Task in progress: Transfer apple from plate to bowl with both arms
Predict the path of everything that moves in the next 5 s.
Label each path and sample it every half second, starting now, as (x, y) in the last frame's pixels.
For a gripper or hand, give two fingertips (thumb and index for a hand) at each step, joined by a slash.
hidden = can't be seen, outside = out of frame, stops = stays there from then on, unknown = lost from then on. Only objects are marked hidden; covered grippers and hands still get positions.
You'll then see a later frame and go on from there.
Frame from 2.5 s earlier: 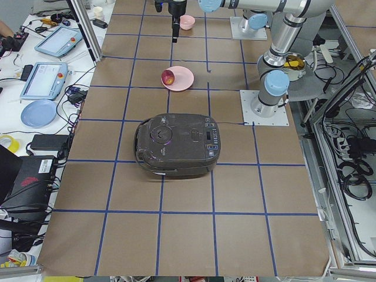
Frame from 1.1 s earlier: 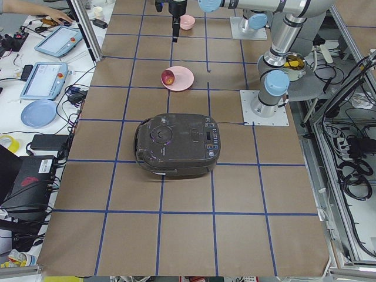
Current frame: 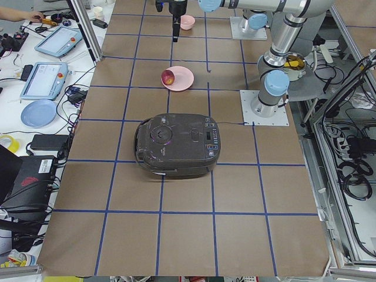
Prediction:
human hand: (41, 21)/(45, 18) (41, 21)/(45, 19) (31, 26)/(35, 25) (9, 40)/(13, 38) (13, 39)/(17, 36) stops
robot's left gripper: (175, 43)/(175, 32) (175, 43)/(175, 32) (175, 44)/(175, 32) (174, 53)/(173, 42) (172, 66)/(168, 55) (171, 73)/(164, 63) (169, 77)/(163, 68) (170, 82)/(164, 72) (171, 81)/(166, 71) (170, 78)/(169, 68) (169, 79)/(170, 70)
robot's right gripper: outside outside outside outside outside (181, 6)/outside (184, 18)/(182, 12) (186, 22)/(184, 17) (187, 23)/(186, 21) (184, 20)/(184, 20) (181, 26)/(181, 25)

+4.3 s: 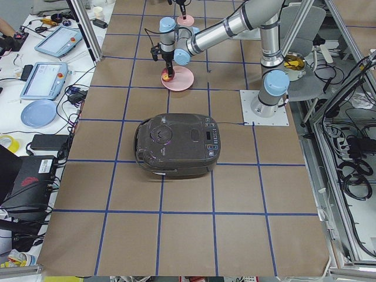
red apple: (167, 75) (168, 74) (168, 74) (168, 74) (168, 73) (168, 61) (170, 49) (178, 38) (183, 35) (184, 37) (185, 39)
small pink bowl: (186, 21) hidden hidden hidden hidden hidden (186, 43) stops
robot's left gripper: (170, 78)/(168, 68) (170, 79)/(170, 69) (168, 80)/(171, 71) (168, 80)/(171, 71) (168, 79)/(170, 72) (167, 71)/(169, 63) (171, 54)/(171, 46) (180, 41)/(179, 33) (186, 40)/(184, 33) (185, 42)/(184, 35) (185, 44)/(184, 36)
robot's right gripper: (186, 21)/(186, 21) (181, 21)/(181, 21) (181, 33)/(181, 33) (185, 40)/(185, 39) (186, 41)/(186, 40) (182, 37)/(182, 33) (172, 11)/(172, 4) outside outside stops

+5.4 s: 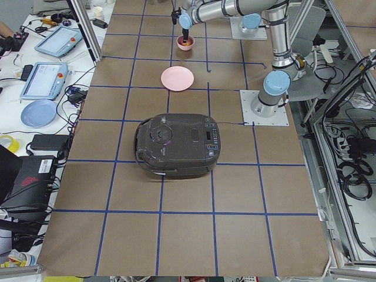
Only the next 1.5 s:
robot's left gripper: (184, 44)/(184, 35) (179, 39)/(179, 30) (169, 42)/(170, 32) (168, 43)/(169, 32)

